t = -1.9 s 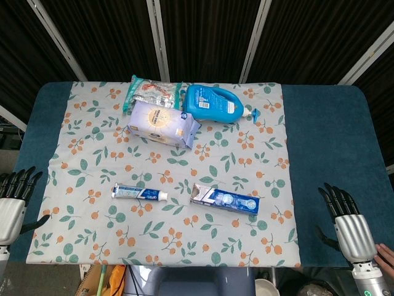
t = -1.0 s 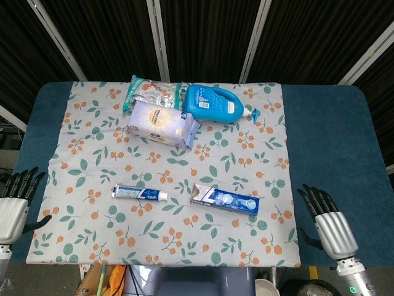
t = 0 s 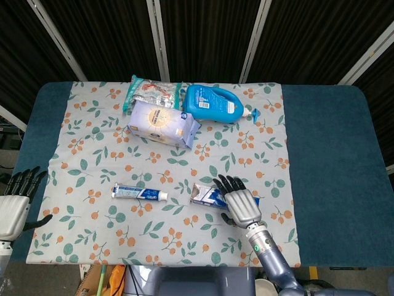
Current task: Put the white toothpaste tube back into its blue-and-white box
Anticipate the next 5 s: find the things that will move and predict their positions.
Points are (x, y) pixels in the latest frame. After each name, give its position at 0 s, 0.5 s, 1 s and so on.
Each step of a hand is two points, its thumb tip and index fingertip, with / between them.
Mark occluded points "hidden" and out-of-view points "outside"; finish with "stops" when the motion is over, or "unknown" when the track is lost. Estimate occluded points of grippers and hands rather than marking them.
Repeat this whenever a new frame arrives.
white toothpaste tube: (139, 193) (139, 193) (139, 193) (139, 193) (139, 193) (139, 193) (139, 193) (141, 194) (141, 181) (159, 148) (172, 148)
blue-and-white toothpaste box: (225, 199) (225, 199) (224, 202) (222, 204) (223, 200) (227, 196) (231, 195) (232, 195) (234, 194) (228, 192) (225, 189)
left robot hand: (52, 215)/(47, 171) (54, 215)/(48, 171) (54, 215)/(48, 171) (55, 214)/(49, 170) (72, 203)/(72, 167) (102, 198)/(108, 170) (122, 202)/(131, 178) (128, 202)/(138, 182) (128, 188)/(139, 168) (146, 151)/(157, 136) (159, 150)/(172, 137)
right robot hand: (222, 214)/(213, 179) (225, 213)/(217, 179) (226, 212)/(222, 191) (224, 213)/(222, 195) (228, 211)/(226, 191) (233, 207)/(232, 187) (236, 206)/(235, 186) (238, 206)/(236, 186) (239, 205)/(238, 185) (234, 204)/(233, 183) (230, 202)/(232, 181)

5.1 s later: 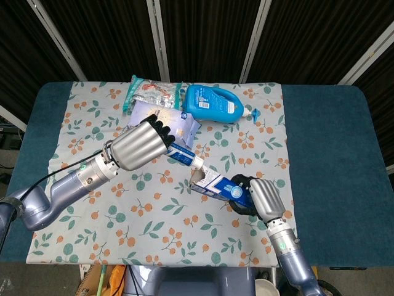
white toothpaste tube: (174, 150) (176, 158) (174, 161) (185, 162) (205, 159) (223, 150) (232, 143) (259, 138) (324, 131) (324, 130) (310, 129)
blue-and-white toothpaste box: (225, 188) (226, 186) (228, 185) (227, 183) (228, 179) (232, 178) (238, 172) (253, 164) (292, 153) (294, 153) (291, 158)
left robot hand: (161, 152)/(174, 139) (164, 159)/(177, 146) (162, 162)/(175, 150) (174, 163)/(189, 152) (199, 154)/(216, 147) (228, 118)/(245, 122) (217, 114)/(237, 121) (154, 125)/(169, 124) (83, 167)/(87, 136) (62, 187)/(63, 155) (65, 190)/(68, 158)
right robot hand: (230, 201)/(232, 180) (232, 199)/(235, 177) (233, 199)/(236, 177) (232, 198)/(235, 176) (230, 194)/(237, 172) (230, 189)/(243, 167) (235, 183)/(251, 161) (249, 177)/(267, 157) (281, 167)/(303, 157) (283, 168)/(305, 157) (281, 171)/(307, 155)

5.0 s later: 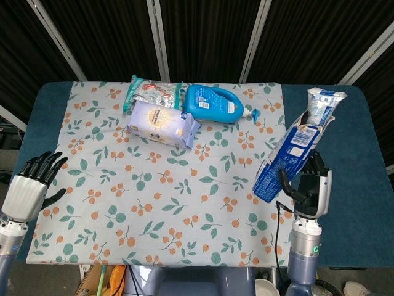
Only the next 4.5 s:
white toothpaste tube: (310, 129) (320, 132) (323, 138) (322, 142) hidden hidden hidden hidden hidden hidden
blue-and-white toothpaste box: (291, 158) (292, 155) (296, 154) (297, 155) (298, 156) (286, 160) (268, 183) (262, 196) (253, 204) (246, 208)
right robot hand: (281, 171)/(307, 155) (281, 169)/(303, 158) (284, 168)/(304, 161) (285, 168)/(305, 162) (286, 168)/(306, 163) (276, 172)/(298, 164) (266, 193)/(278, 174) (263, 207)/(265, 186) (257, 216)/(252, 190) (253, 222)/(246, 189)

